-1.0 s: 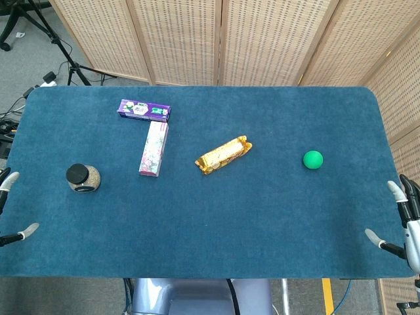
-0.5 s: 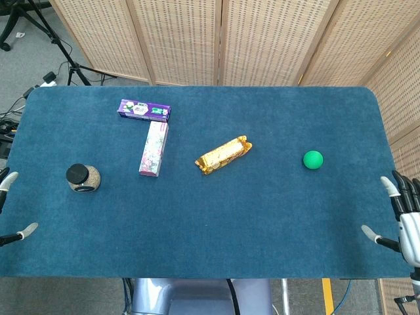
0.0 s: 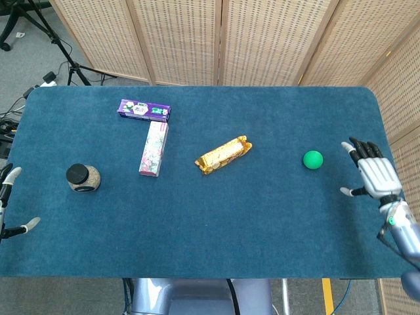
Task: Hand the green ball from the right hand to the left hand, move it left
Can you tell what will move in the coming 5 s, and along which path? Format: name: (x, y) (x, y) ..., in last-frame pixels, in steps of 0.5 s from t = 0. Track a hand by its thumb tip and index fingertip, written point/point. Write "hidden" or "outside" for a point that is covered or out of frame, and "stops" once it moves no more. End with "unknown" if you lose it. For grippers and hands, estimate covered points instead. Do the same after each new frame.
green ball: (313, 159) (313, 159) (313, 159) (304, 157) (245, 179) (186, 209) (187, 208) (187, 210) (185, 213) stops
left robot hand: (39, 219)/(20, 169) (39, 213)/(20, 163) (39, 213)/(20, 163) (38, 213)/(19, 163) (41, 217)/(22, 167) (36, 220)/(16, 169) (36, 219)/(16, 168) (63, 219)/(56, 168) (111, 227)/(124, 182) (159, 234)/(181, 194) (175, 225)/(191, 201)
right robot hand: (341, 189)/(343, 143) (322, 171)/(324, 132) (314, 172)/(314, 145) (304, 167)/(306, 145) (249, 191)/(243, 165) (190, 220)/(181, 196) (194, 219)/(176, 184) (248, 210)/(231, 169) (315, 219)/(319, 172) (343, 223)/(358, 172) (344, 224)/(359, 174)

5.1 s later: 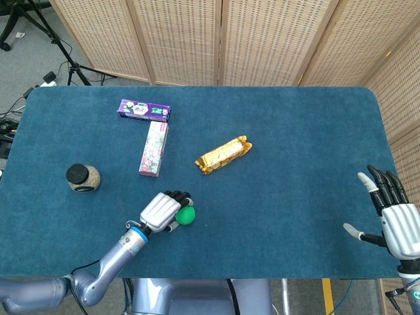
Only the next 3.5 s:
green ball: (185, 215) (176, 192) (110, 127) (85, 132) (74, 148) (77, 149) (78, 155) (78, 159)
left robot hand: (177, 223)/(192, 203) (169, 203)/(182, 180) (108, 140)/(111, 113) (85, 143)/(85, 120) (73, 158)/(73, 137) (76, 159)/(76, 138) (75, 161)/(75, 137) (76, 158)/(72, 127)
right robot hand: (344, 224)/(359, 174) (344, 224)/(359, 173) (341, 224)/(352, 174) (337, 223)/(347, 174) (334, 224)/(344, 176) stops

